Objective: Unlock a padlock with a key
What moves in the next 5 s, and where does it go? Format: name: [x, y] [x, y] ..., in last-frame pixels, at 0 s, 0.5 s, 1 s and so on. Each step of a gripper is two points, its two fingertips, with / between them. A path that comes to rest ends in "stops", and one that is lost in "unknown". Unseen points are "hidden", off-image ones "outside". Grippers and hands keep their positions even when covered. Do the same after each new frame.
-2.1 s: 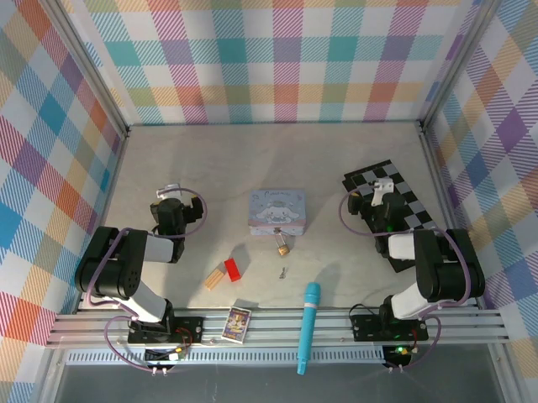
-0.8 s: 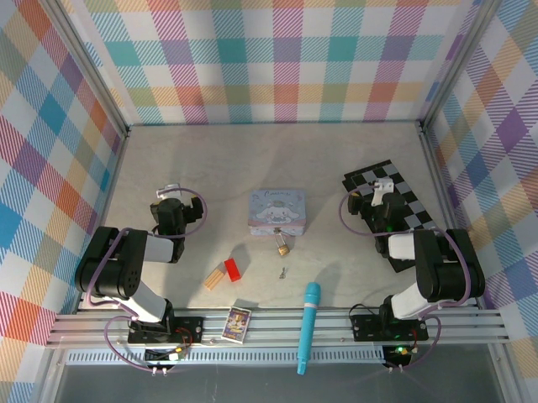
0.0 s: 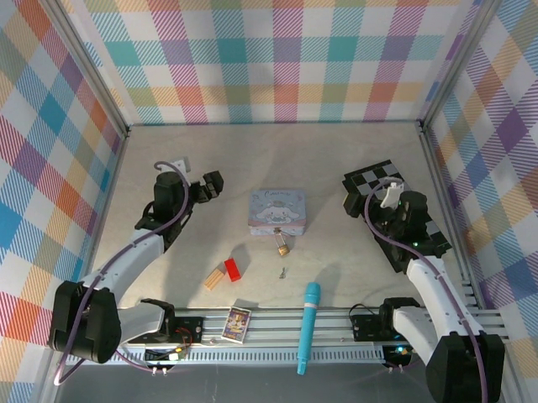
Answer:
small silver key: [282, 273] [282, 273] hidden hidden hidden hidden hidden hidden hidden [278, 271] [277, 260]
robot's left gripper: [191, 178]/[218, 173] [228, 220]/[253, 220] [234, 234]/[255, 232] [230, 235]/[251, 232] [229, 239]/[249, 235] [229, 240]/[249, 236] [235, 243]/[254, 240] [236, 244]/[255, 241] [237, 244]/[256, 242] [242, 244]/[259, 242] [249, 237]/[261, 234]
robot's right gripper: [352, 194]/[377, 199] [316, 238]/[334, 241] [284, 259]/[296, 257] [276, 265]/[287, 262] [279, 267]/[289, 264] [283, 270]/[291, 267] [288, 271]/[295, 268] [286, 273]/[293, 271] [289, 273]/[290, 273] [288, 273]/[288, 273] [281, 260]/[281, 260]

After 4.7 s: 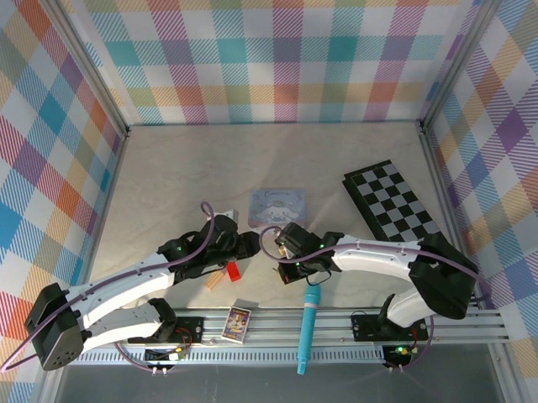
small silver key: [278, 271] [276, 253] [276, 251] [275, 247] [274, 239] [275, 234] [274, 232] [273, 230] [276, 232] [279, 236] [284, 240]
robot's left gripper: [245, 242]/[260, 240] [259, 236]/[268, 233] [273, 241]/[279, 240] [275, 241]/[275, 241] [275, 231]/[275, 231] [275, 223]/[275, 223] [275, 225]/[276, 225] [275, 223]/[275, 223] [276, 225]/[276, 225] [271, 225]/[279, 225] [262, 230]/[281, 227]
robot's right gripper: [284, 269]/[284, 269] [280, 252]/[281, 252] [280, 249]/[281, 249] [279, 244]/[280, 243] [278, 232]/[289, 228] [278, 229]/[281, 227] [277, 226]/[279, 225] [278, 225]/[278, 225] [281, 227]/[281, 227] [283, 229]/[283, 229] [288, 236]/[288, 236]

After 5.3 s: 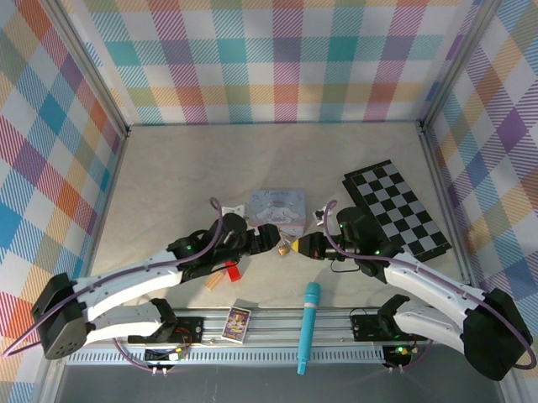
small silver key: [290, 243] [296, 249] [300, 252] [301, 253] [299, 254] [296, 255] [293, 257] stops
robot's left gripper: [257, 235]/[278, 232] [264, 240]/[282, 237] [278, 243]/[292, 240] [289, 244]/[293, 243] [289, 245]/[291, 245] stops
robot's right gripper: [296, 241]/[296, 241] [301, 248]/[301, 248] [305, 249]/[305, 249] [307, 251]/[307, 251] [306, 252]/[306, 252] [300, 253]/[300, 253] [299, 255]/[299, 256] [298, 254]/[298, 254] [300, 253]/[300, 253] [298, 253]/[299, 253] [295, 252]/[295, 252]

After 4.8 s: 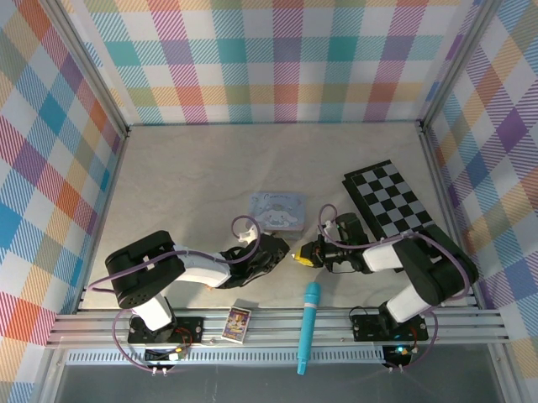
robot's left gripper: [287, 245]/[289, 244] [283, 241]/[285, 240] [285, 241]/[287, 240] [290, 240]/[291, 239] [295, 244]/[297, 242] [297, 248]/[299, 247] stops
robot's right gripper: [297, 253]/[297, 253] [292, 248]/[292, 248] [292, 245]/[292, 246] [295, 244]/[295, 244] [299, 241]/[305, 249] [308, 245]/[317, 248] [306, 243]/[322, 240] [304, 251]/[314, 248] [304, 251]/[309, 249] [302, 250]/[306, 248] [305, 256]/[309, 254]

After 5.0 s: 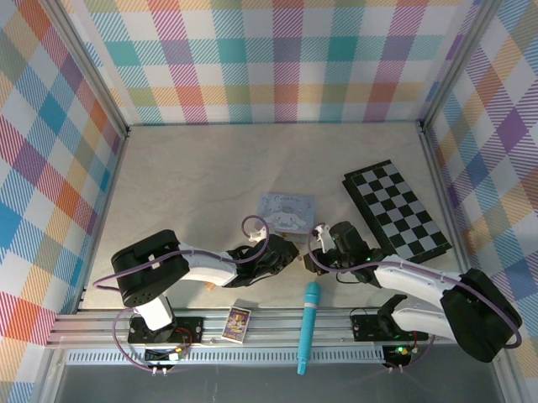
light blue cartoon tin box: [286, 217] [286, 218] [286, 218] [287, 218] [285, 218] [284, 219] [284, 219] [283, 219] [283, 219] [281, 220] [273, 220]
small silver key: [299, 258] [299, 258] [299, 258] [298, 258] [295, 258] [292, 259] [292, 259] [292, 259] [292, 259] [288, 263] [285, 265]
robot's left gripper: [297, 249]/[298, 248] [297, 249]/[299, 248] [298, 249]/[299, 248] [297, 249]/[299, 248] [294, 250]/[296, 249] [292, 251]/[293, 249] [292, 250]/[294, 249] [292, 249]/[294, 248] [289, 252]/[291, 250] [286, 254]/[288, 252] [284, 255]/[286, 254]
robot's right gripper: [305, 256]/[309, 254] [302, 260]/[308, 257] [298, 256]/[303, 253] [299, 255]/[300, 254] [297, 256]/[297, 256] [294, 257]/[297, 256] [296, 255]/[300, 254] [299, 254]/[303, 253] [306, 250]/[316, 249] [302, 241]/[319, 242] [302, 231]/[320, 235]

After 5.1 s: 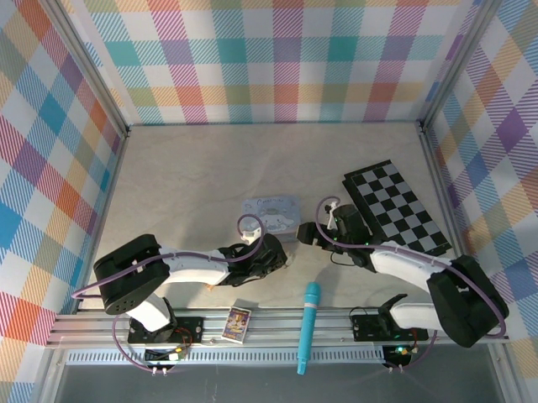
small silver key: [285, 265] [284, 265] hidden hidden hidden hidden hidden hidden hidden [260, 264] [260, 264]
robot's left gripper: [283, 254]/[285, 253] [279, 255]/[281, 254] [273, 254]/[275, 253] [268, 252]/[272, 252] [264, 252]/[270, 252] [258, 252]/[264, 254] [260, 255]/[265, 256] [262, 256]/[267, 258] [261, 251]/[280, 257] [235, 225]/[267, 229] [222, 227]/[252, 226]
robot's right gripper: [302, 228]/[321, 232] [294, 213]/[313, 215] [293, 217]/[312, 218] [292, 216]/[310, 217] [291, 215]/[309, 216] [290, 215]/[308, 216] [290, 215]/[307, 216] [289, 215]/[307, 216] [289, 216]/[309, 217] [294, 212]/[320, 212] [276, 245]/[299, 241]

